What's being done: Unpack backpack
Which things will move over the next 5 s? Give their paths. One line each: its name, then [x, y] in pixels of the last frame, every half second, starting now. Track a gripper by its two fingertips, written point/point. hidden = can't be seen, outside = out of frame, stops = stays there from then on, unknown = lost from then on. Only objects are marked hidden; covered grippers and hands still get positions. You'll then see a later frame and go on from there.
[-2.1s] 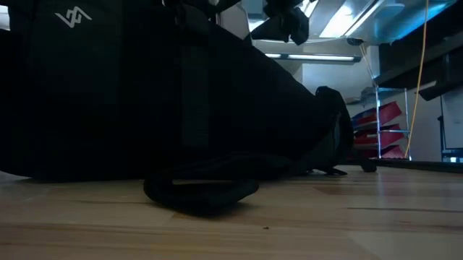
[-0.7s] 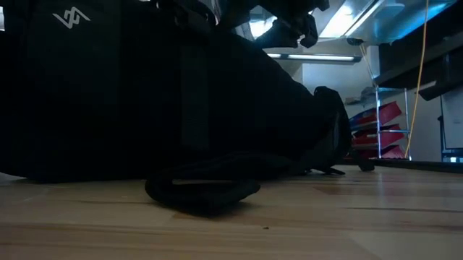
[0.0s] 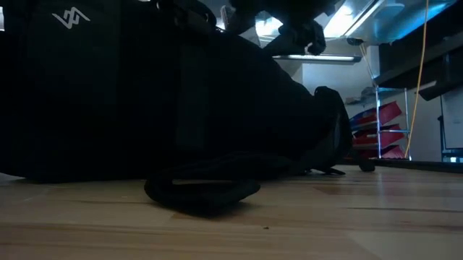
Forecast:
robot's right gripper: [227, 37]/[257, 54] [227, 40]/[256, 51] [223, 37]/[257, 52] [220, 18]/[255, 36] [243, 11]/[267, 7] [247, 28]/[265, 15] [254, 25]/[260, 17] [237, 38]/[237, 38] [241, 51]/[241, 51] [243, 36]/[243, 36] [248, 58]/[248, 57]

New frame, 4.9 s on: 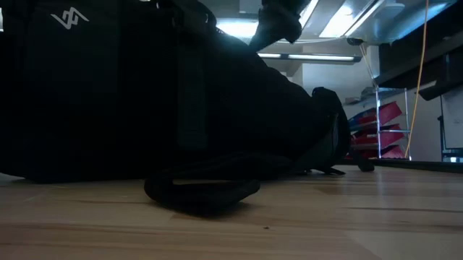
robot's right gripper: [248, 52]/[248, 52] [243, 70]/[243, 70] [229, 62]/[229, 62] [226, 12]/[226, 12] [242, 53]/[242, 53] [237, 60]/[237, 60] [212, 72]/[212, 72] [181, 17]/[181, 17] [268, 38]/[268, 38] [293, 81]/[309, 79] [295, 58]/[312, 68]

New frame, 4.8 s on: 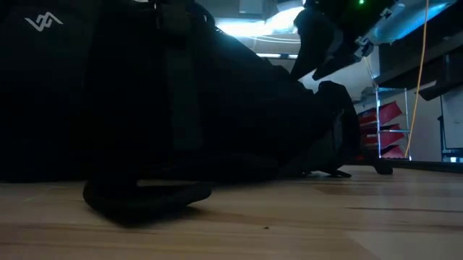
robot's left gripper: [202, 24]/[202, 24] [202, 24]/[202, 24] [202, 24]/[202, 24] [202, 24]/[202, 24] [202, 24]/[202, 24] [202, 24]/[202, 24] [202, 24]/[202, 24] [202, 24]/[202, 24] [204, 22]/[204, 22] [199, 36]/[202, 32] outside
robot's right gripper: [292, 79]/[313, 79] [297, 55]/[303, 83] [286, 69]/[293, 93] [277, 80]/[279, 104] [280, 74]/[277, 94] [278, 78]/[277, 79] [277, 77]/[277, 77] [279, 69]/[279, 69] [279, 75]/[279, 75] [278, 79]/[278, 79] [277, 80]/[277, 80]

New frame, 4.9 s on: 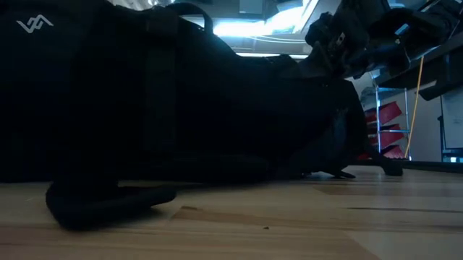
robot's left gripper: [211, 5]/outside [259, 4]/outside [252, 49]/[288, 27] [234, 48]/[269, 39] [250, 55]/[283, 46] [257, 56]/[277, 51] [268, 55]/[268, 55] [264, 65]/[265, 65] [264, 68]/[265, 68] [252, 64]/[268, 63] [255, 64]/[259, 63]
robot's right gripper: [278, 79]/[278, 80] [275, 82]/[275, 82] [272, 76]/[272, 76] [273, 72]/[273, 72] [272, 70]/[272, 70] [268, 76]/[268, 76] stops

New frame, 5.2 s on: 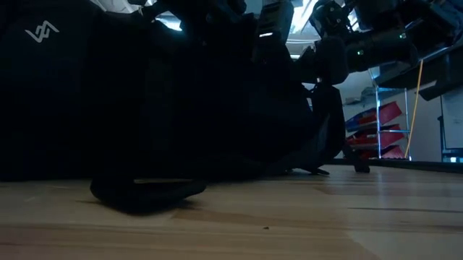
black backpack: [145, 102] [145, 102] [145, 102] [153, 103] [161, 104] [167, 105] stops
robot's left gripper: [258, 64]/[258, 64] [253, 63]/[253, 63] [247, 62]/[247, 62] [231, 62]/[231, 62] [255, 71]/[261, 69] [254, 72]/[273, 63] [258, 57]/[267, 53] [260, 54]/[270, 49] [255, 57]/[263, 55] [263, 57]/[266, 55] [265, 58]/[273, 55]
robot's right gripper: [268, 75]/[268, 75] [268, 75]/[268, 75] [269, 76]/[269, 76] [281, 78]/[281, 78] [280, 69]/[280, 69] [278, 63]/[278, 63] [278, 62]/[278, 62] [278, 64]/[278, 64] stops

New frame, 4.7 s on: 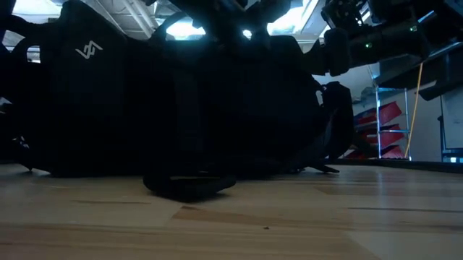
black backpack: [167, 105] [167, 105] [166, 105] [167, 105] [179, 108] [174, 104] [167, 100] [170, 100] [186, 103] [202, 105] [211, 105]
robot's left gripper: [268, 59]/[273, 56] [262, 54]/[267, 51] [264, 51]/[264, 51] [260, 49]/[260, 49] [238, 50]/[238, 50] [261, 52]/[261, 52] [242, 29]/[246, 27] [244, 51]/[256, 45] [217, 81]/[217, 71] [171, 82]/[174, 84] [185, 77]/[187, 79]
robot's right gripper: [279, 67]/[279, 67] [279, 67]/[279, 67] [279, 68]/[279, 68] [280, 69]/[280, 69] [284, 74]/[284, 74] [276, 58]/[277, 58] [277, 47]/[277, 47] [277, 47]/[277, 47] [277, 49]/[277, 49] [278, 55]/[278, 55] [277, 51]/[277, 51]

